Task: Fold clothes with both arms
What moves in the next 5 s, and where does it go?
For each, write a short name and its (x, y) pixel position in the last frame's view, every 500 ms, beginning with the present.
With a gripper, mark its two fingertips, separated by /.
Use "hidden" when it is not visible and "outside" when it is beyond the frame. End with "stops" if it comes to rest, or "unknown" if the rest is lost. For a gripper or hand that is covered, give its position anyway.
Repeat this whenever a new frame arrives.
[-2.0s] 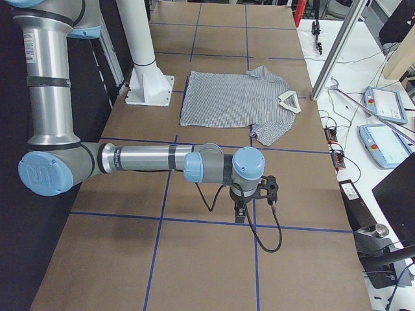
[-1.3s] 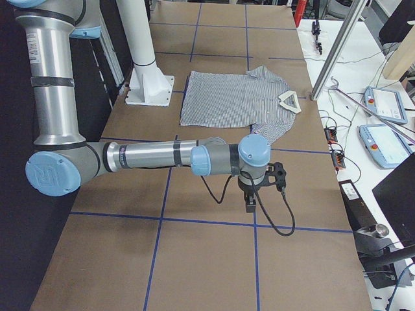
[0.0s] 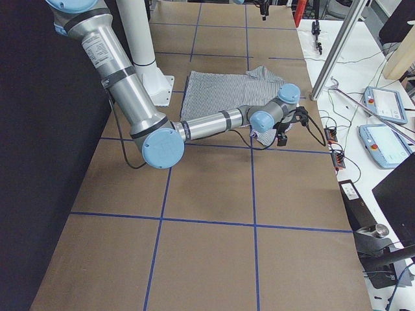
robot's left gripper: (267, 18)/(264, 22) (269, 22)/(267, 26) (269, 21)/(267, 26) (269, 21)/(267, 26) (269, 21)/(267, 26) (269, 21)/(267, 26) (269, 21)/(267, 26) (269, 21)/(267, 25) (269, 21)/(267, 25) (269, 23)/(268, 27) (264, 44)/(266, 48)
robot's right gripper: (274, 129)/(278, 144) (269, 129)/(272, 143) (267, 136)/(270, 149) (267, 139)/(269, 151) (266, 143)/(267, 150) (269, 143)/(269, 143) (268, 124)/(268, 125) (274, 108)/(274, 108) (277, 106)/(277, 108) (275, 99)/(278, 109) (266, 90)/(267, 103)

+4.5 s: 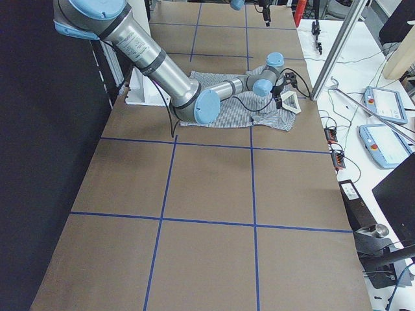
robot's left gripper: (269, 24)/(268, 28) (263, 46)/(265, 50) (259, 59)/(263, 65) (262, 61)/(266, 68) (261, 64)/(264, 70) (262, 66)/(264, 71) (264, 69)/(264, 69) (265, 70)/(265, 71) (267, 82)/(267, 83) (269, 84)/(270, 85) (263, 78)/(267, 84)
robot's right gripper: (274, 98)/(278, 108) (265, 90)/(266, 103) (260, 91)/(260, 104) (259, 90)/(259, 103) (260, 90)/(259, 103) (260, 90)/(260, 103) (260, 91)/(260, 104) (260, 92)/(260, 105) (260, 92)/(260, 105) (260, 92)/(260, 106) (256, 93)/(256, 106)

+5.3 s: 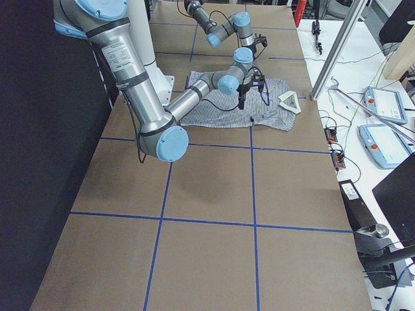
robot's left gripper: (254, 69)/(257, 76) (238, 52)/(239, 57) (236, 49)/(236, 54) (235, 49)/(236, 54) (235, 49)/(236, 54) (235, 49)/(236, 54) (235, 49)/(235, 54) (224, 55)/(226, 60) (197, 67)/(201, 74) (190, 67)/(194, 75) (190, 68)/(194, 76)
robot's right gripper: (244, 96)/(242, 109) (209, 107)/(206, 119) (193, 114)/(189, 126) (189, 116)/(185, 128) (188, 117)/(184, 128) (186, 119)/(183, 126) (184, 121)/(183, 121) (187, 116)/(187, 117) (191, 113)/(191, 114) (193, 111)/(192, 112) (194, 111)/(193, 112)

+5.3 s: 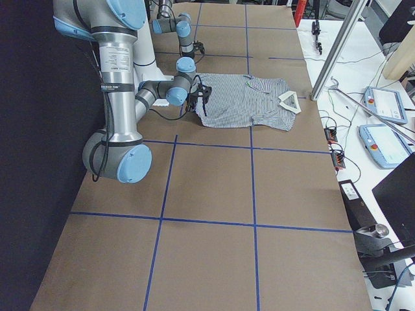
striped polo shirt: (242, 100) (242, 100) (242, 100) (242, 100) (242, 100) (241, 100) (237, 98) (234, 97) (219, 93) (221, 94) (228, 95)
robot's left gripper: (190, 68)/(194, 76) (190, 69)/(194, 77) (190, 70)/(194, 77) (190, 70)/(194, 77) (191, 72)/(194, 77) (192, 75)/(192, 75) (193, 71)/(193, 71) (187, 59)/(187, 59) (171, 50)/(171, 50) (175, 49)/(175, 49) (201, 52)/(201, 52)
robot's right gripper: (194, 111)/(194, 112) (194, 111)/(194, 112) (194, 111)/(194, 112) (194, 111)/(194, 112) (194, 111)/(194, 112) (194, 111)/(194, 112) (194, 110)/(193, 110) (181, 103)/(181, 104) (163, 93)/(162, 94) (178, 93)/(178, 93) (210, 97)/(210, 97)

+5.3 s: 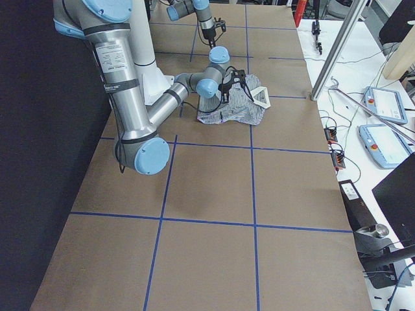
robot's left gripper: (215, 57)/(215, 57) (234, 57)/(234, 58) (240, 60)/(240, 60) (247, 66)/(247, 66) (252, 65)/(252, 65) (254, 64)/(254, 64) (254, 65)/(254, 65) (253, 62)/(256, 66) (252, 60)/(256, 66) (251, 60)/(255, 65) (249, 58)/(253, 64)
robot's right gripper: (226, 100)/(226, 101) (247, 104)/(247, 105) (258, 108)/(258, 108) (260, 109)/(260, 109) (261, 111)/(261, 111) (262, 114)/(262, 114) (263, 112)/(263, 113) (262, 111)/(262, 116) (262, 107)/(262, 120) (258, 103)/(257, 116) (234, 103)/(231, 117)

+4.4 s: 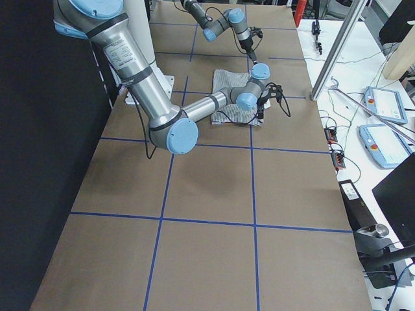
striped polo shirt: (239, 97) (239, 97) (239, 97) (239, 97) (238, 97) (238, 98) (230, 101) (212, 108) (196, 115) stops
robot's left gripper: (251, 60)/(255, 66) (249, 58)/(253, 64) (249, 58)/(253, 64) (248, 59)/(252, 64) (248, 59)/(252, 64) (248, 58)/(252, 63) (248, 58)/(252, 63) (247, 57)/(251, 62) (245, 58)/(249, 63) (236, 61)/(240, 65) (204, 73)/(210, 79)
robot's right gripper: (260, 105)/(260, 118) (239, 102)/(236, 116) (224, 107)/(220, 120) (219, 112)/(215, 123) (218, 113)/(214, 124) (216, 118)/(215, 122) (210, 121)/(210, 121) (182, 125)/(182, 125) (154, 121)/(154, 122) (168, 107)/(162, 117) (193, 95)/(186, 108)

